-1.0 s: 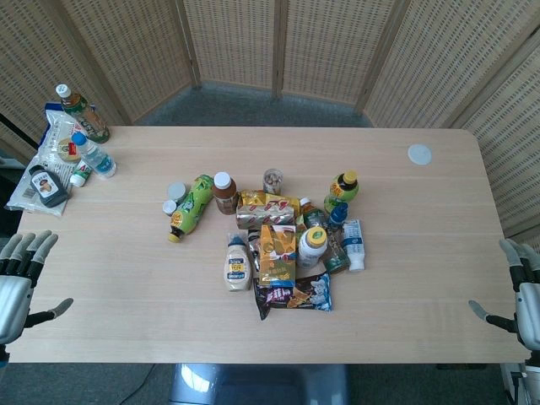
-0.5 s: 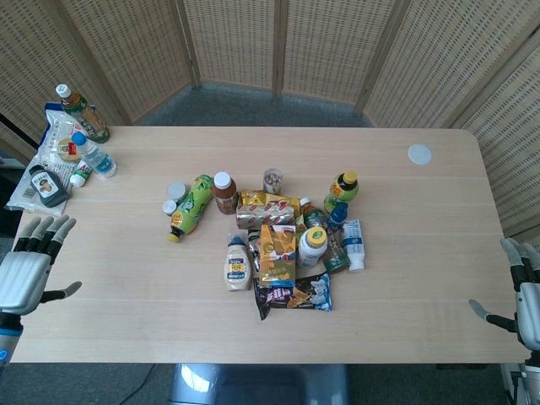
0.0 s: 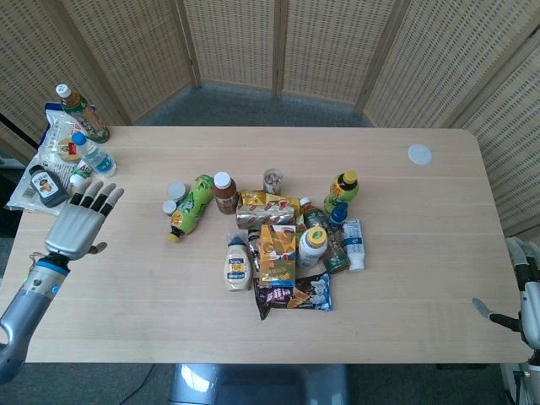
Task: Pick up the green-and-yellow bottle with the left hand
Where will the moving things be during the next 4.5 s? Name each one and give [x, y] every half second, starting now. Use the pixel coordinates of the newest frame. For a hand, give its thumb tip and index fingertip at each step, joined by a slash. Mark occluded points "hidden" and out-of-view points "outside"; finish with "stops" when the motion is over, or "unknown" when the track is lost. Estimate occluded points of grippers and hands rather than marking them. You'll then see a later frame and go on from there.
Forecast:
green bottle with yellow cap: [192, 208] [192, 208] [192, 208] [192, 208] [192, 208] [188, 206] [188, 204] [199, 201] [206, 194] [214, 189]
brown bottle with white cap: [224, 193] [224, 193] [224, 193] [224, 193] [224, 193] [224, 193] [224, 193] [226, 196] [231, 209] [226, 207]
small jar with gray lid: [178, 193] [178, 193] [178, 193] [178, 193] [178, 193] [172, 193] [164, 192] [164, 192] [164, 192] hidden
left robot hand: [106, 245]/[123, 190] [141, 224]/[168, 184] [172, 235]/[193, 202] [185, 237]/[204, 213] [187, 235]/[207, 218] [190, 230]/[208, 225] [193, 226]/[209, 228] [196, 218]/[214, 220] [187, 206]/[207, 209] [178, 195]/[197, 200]

